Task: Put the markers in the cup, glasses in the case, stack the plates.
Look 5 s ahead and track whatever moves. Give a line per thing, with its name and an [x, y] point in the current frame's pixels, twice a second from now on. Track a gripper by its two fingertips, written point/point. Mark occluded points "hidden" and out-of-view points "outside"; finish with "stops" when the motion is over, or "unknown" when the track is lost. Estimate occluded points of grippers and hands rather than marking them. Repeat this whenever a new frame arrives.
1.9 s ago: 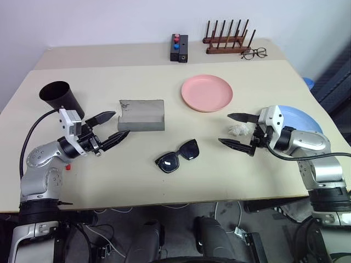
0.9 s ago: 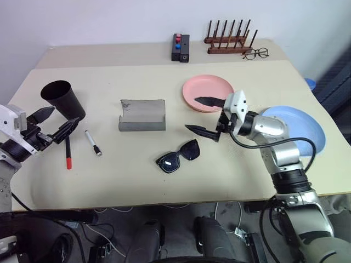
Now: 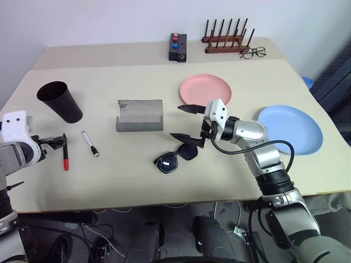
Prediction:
black marker with red cap: [67, 152] [67, 152] [67, 152] [63, 154] [60, 137] [85, 57] [61, 63] [42, 68] hidden hidden hidden
left gripper: [37, 137]/[65, 139] [44, 147]/[70, 150] [54, 139]/[77, 142] [57, 144]/[69, 146] [58, 131]/[63, 132] [82, 55]/[87, 57] [58, 62]/[63, 62] [38, 67]/[44, 66] [44, 65]/[71, 65] [71, 103]/[98, 105] [79, 130]/[105, 127]
right gripper: [177, 107]/[169, 134] [180, 111]/[172, 136] [184, 113]/[174, 138] [185, 113]/[176, 137] [188, 112]/[179, 136] [191, 102]/[184, 128] [194, 102]/[185, 127] [196, 102]/[186, 126] [196, 102]/[186, 126] [194, 102]/[184, 126] [193, 104]/[184, 128]

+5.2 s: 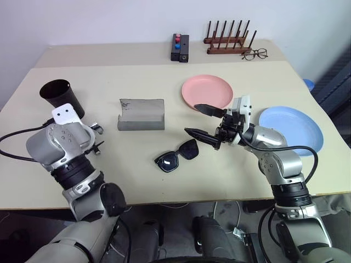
white marker with black cap: [92, 144] [91, 143] [91, 143] [90, 143] [73, 100] [52, 49] [37, 50] [34, 73] hidden hidden hidden
left gripper: [77, 137]/[102, 131] [82, 137]/[101, 131] [84, 139]/[96, 135] [86, 141]/[90, 139] [67, 95]/[72, 93] [43, 40]/[49, 38] [26, 41]/[32, 39] [24, 66]/[30, 63] [31, 68]/[49, 66] [95, 89]/[111, 98] [140, 110]/[147, 122]
right gripper: [194, 106]/[184, 129] [194, 106]/[184, 129] [194, 107]/[184, 130] [195, 108]/[184, 130] [197, 104]/[187, 125] [199, 99]/[190, 119] [199, 94]/[190, 113] [199, 95]/[189, 115] [200, 97]/[190, 117] [205, 99]/[195, 119] [213, 106]/[202, 127]

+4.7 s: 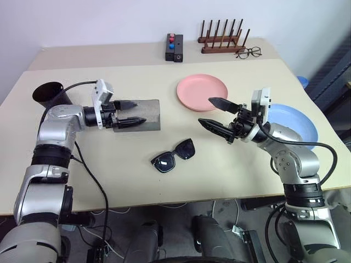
grey glasses case: [140, 115] [139, 116] [135, 115] [127, 125] [126, 132] [127, 138] stops
black sunglasses: [177, 156] [177, 156] [177, 156] [177, 156] [177, 156] [177, 156] [177, 156] [177, 156] [178, 154] [176, 152] [163, 127]
left gripper: [138, 104]/[146, 120] [141, 115]/[147, 124] [141, 125]/[144, 129] [130, 136]/[132, 140] [130, 139]/[130, 151] [134, 141]/[130, 161] [127, 130]/[125, 152] [106, 126]/[110, 150] [104, 127]/[111, 152] [102, 129]/[110, 154] [88, 124]/[98, 147]
right gripper: [208, 99]/[198, 119] [215, 111]/[205, 131] [218, 118]/[207, 139] [215, 117]/[204, 138] [214, 116]/[203, 138] [214, 116]/[203, 138] [194, 125]/[192, 149] [172, 136]/[179, 160] [171, 139]/[180, 156] [173, 146]/[177, 153] [165, 122]/[167, 128]

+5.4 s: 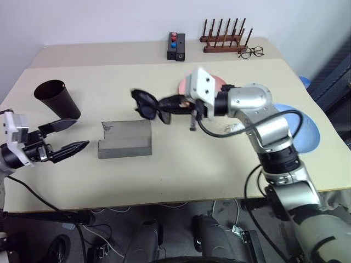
grey glasses case: [127, 139] [127, 141] [127, 143] [128, 146] [131, 146] [133, 147] [136, 150] [138, 152] stops
black sunglasses: [153, 107] [137, 109] [135, 121] [133, 133] [134, 139] [134, 146] [137, 145] [140, 148] stops
left gripper: [77, 121]/[89, 141] [71, 120]/[84, 141] [69, 120]/[82, 141] [67, 121]/[81, 141] [69, 119]/[83, 140] [70, 118]/[84, 139] [82, 113]/[93, 129] [97, 106]/[104, 116] [114, 114]/[116, 117] [127, 128]/[129, 130] [131, 126]/[132, 129]
right gripper: [158, 102]/[159, 108] [141, 105]/[142, 111] [136, 118]/[137, 124] [133, 131]/[134, 136] [133, 137]/[134, 143] [133, 143]/[134, 149] [149, 122]/[145, 135] [165, 98]/[155, 118] [186, 105]/[175, 127] [187, 106]/[176, 128] [189, 110]/[179, 133]

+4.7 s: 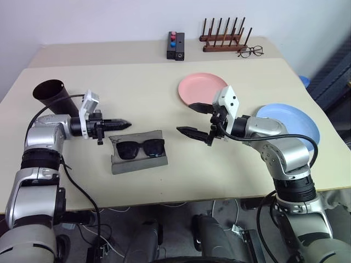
grey glasses case: [139, 152] [141, 152] [140, 157] stops
blue plate: [286, 128] [291, 130] [291, 130] [291, 130] [290, 128] [287, 117] [284, 106] [250, 82] [200, 91] [207, 90] [203, 90]
left gripper: [130, 123]/[132, 125] [131, 129]/[132, 131] [130, 141]/[131, 144] [130, 136]/[131, 139] [128, 119]/[130, 122] [131, 110]/[136, 118] [135, 100]/[143, 115] [125, 88]/[138, 104] [121, 98]/[135, 114] [131, 103]/[142, 120] [145, 111]/[152, 131]
right gripper: [188, 106]/[176, 128] [190, 113]/[180, 137] [190, 115]/[180, 139] [192, 112]/[181, 136] [207, 105]/[195, 124] [232, 104]/[224, 118] [257, 103]/[252, 112] [242, 90]/[239, 96] [195, 95]/[191, 102] [224, 91]/[209, 102] [238, 121]/[226, 130]

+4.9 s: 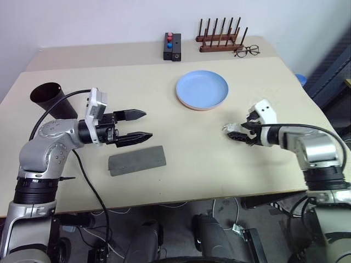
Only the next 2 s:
crumpled white tissue: [235, 128] [221, 108] [207, 83] [203, 88] [203, 95]
left gripper: [146, 113]/[153, 134] [138, 99]/[148, 117] [128, 90]/[142, 105] [121, 103]/[134, 119] [118, 116]/[129, 133]
right gripper: [240, 124]/[227, 134] [227, 107]/[220, 113] [212, 85]/[209, 89] [218, 83]/[210, 92] [230, 98]/[220, 111]

